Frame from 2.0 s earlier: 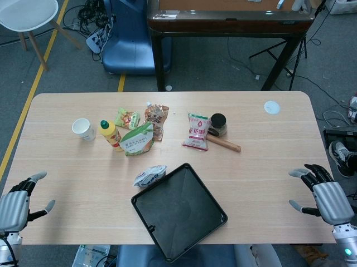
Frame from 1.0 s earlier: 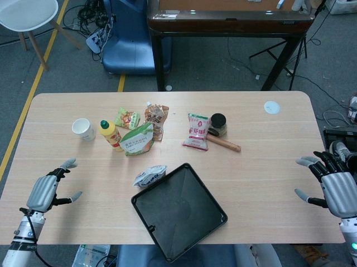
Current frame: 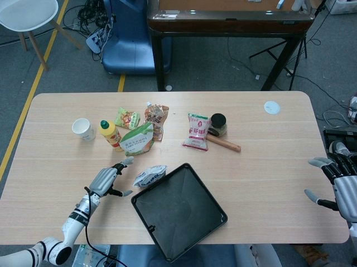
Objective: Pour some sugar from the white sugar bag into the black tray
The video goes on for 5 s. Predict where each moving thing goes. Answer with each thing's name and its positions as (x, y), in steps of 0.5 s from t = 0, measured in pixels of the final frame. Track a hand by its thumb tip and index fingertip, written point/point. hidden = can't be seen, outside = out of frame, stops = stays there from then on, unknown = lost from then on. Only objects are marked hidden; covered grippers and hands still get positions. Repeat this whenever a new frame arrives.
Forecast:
white sugar bag: (151, 176) (151, 176) (151, 176) (151, 175) (148, 169) (145, 168) (150, 181) (147, 186) (141, 184) (133, 183) (134, 185)
left robot hand: (132, 191)/(133, 157) (144, 189)/(145, 156) (152, 188)/(153, 155) (155, 186)/(156, 157) (150, 179)/(152, 159) (144, 171)/(150, 157) (144, 180)/(153, 170) (143, 186)/(146, 175) (138, 186)/(137, 175) (133, 186)/(131, 176) (133, 187)/(131, 177)
right robot hand: (305, 190)/(308, 161) (308, 191)/(311, 162) (310, 191)/(315, 163) (312, 191)/(318, 163) (312, 190)/(317, 162) (309, 191)/(313, 162) (310, 192)/(315, 164) (311, 194)/(316, 165) (312, 193)/(317, 165) stops

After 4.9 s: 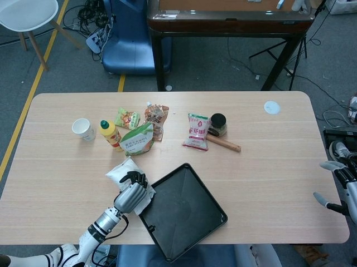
white sugar bag: (132, 185) (143, 186) (147, 175) (140, 169) (137, 169) (138, 171) (137, 173) (139, 177) (142, 181) stops
left robot hand: (132, 187)/(128, 177) (139, 187)/(142, 175) (142, 176)/(149, 164) (139, 178)/(142, 159) (138, 179)/(141, 159) (139, 181)/(143, 156) (139, 183)/(141, 161) (139, 187)/(144, 154) (142, 192)/(147, 159) (142, 192)/(148, 155) (139, 195)/(145, 158)

